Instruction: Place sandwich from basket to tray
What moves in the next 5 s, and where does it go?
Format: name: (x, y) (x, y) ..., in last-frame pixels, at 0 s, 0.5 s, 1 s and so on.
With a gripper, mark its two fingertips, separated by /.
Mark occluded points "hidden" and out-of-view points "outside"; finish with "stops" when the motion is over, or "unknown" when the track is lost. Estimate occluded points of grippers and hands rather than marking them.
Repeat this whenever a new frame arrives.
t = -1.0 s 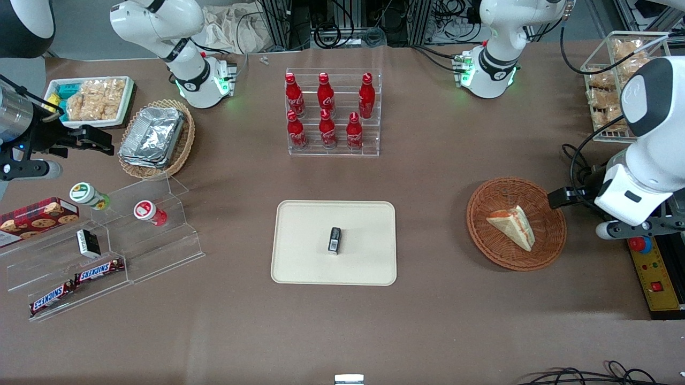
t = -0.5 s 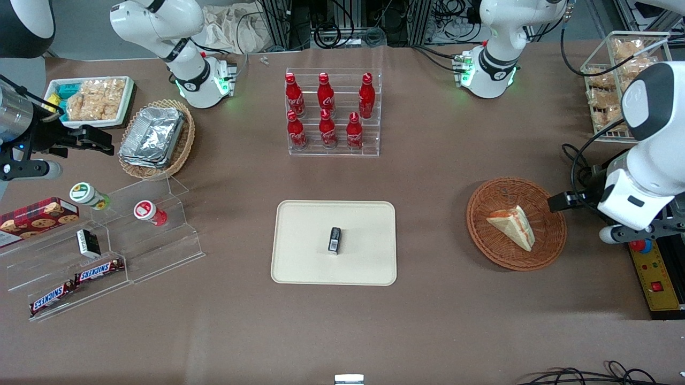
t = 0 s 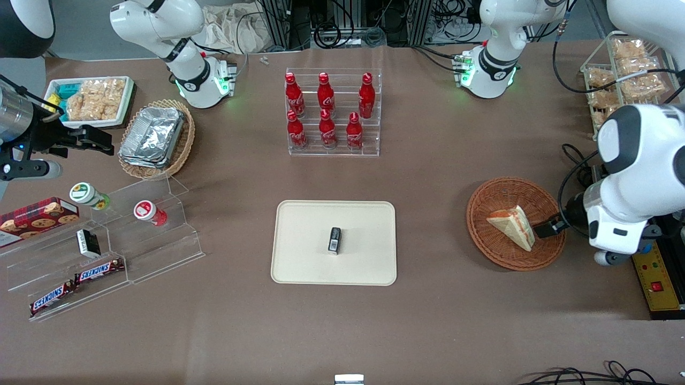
triangular sandwich: (514, 227) (514, 227) (514, 227) (514, 227) (514, 227) (514, 227) (513, 228) (514, 225) (496, 220) (446, 222) (396, 225)
gripper: (540, 236)/(568, 217) (528, 238)/(551, 217) (525, 234)/(542, 211) (522, 236)/(537, 211) (519, 237)/(533, 213) (513, 237)/(527, 214) (511, 233)/(521, 216) (514, 227)/(519, 219) (520, 212)/(526, 208) (450, 196)/(458, 194) (382, 207)/(389, 207)

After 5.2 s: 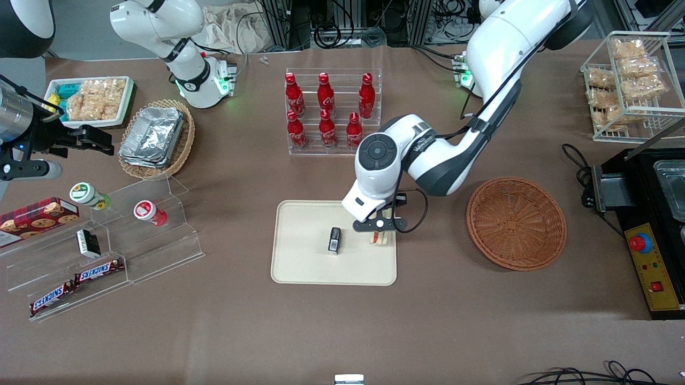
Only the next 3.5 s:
triangular sandwich: (378, 226) (376, 232) (375, 238) stops
gripper: (376, 214)/(383, 214) (375, 229)/(381, 229) (371, 234)/(377, 235) (370, 236)/(383, 236) (365, 237)/(395, 237) (398, 224)/(433, 218) (454, 207)/(491, 196) (490, 188)/(528, 176)

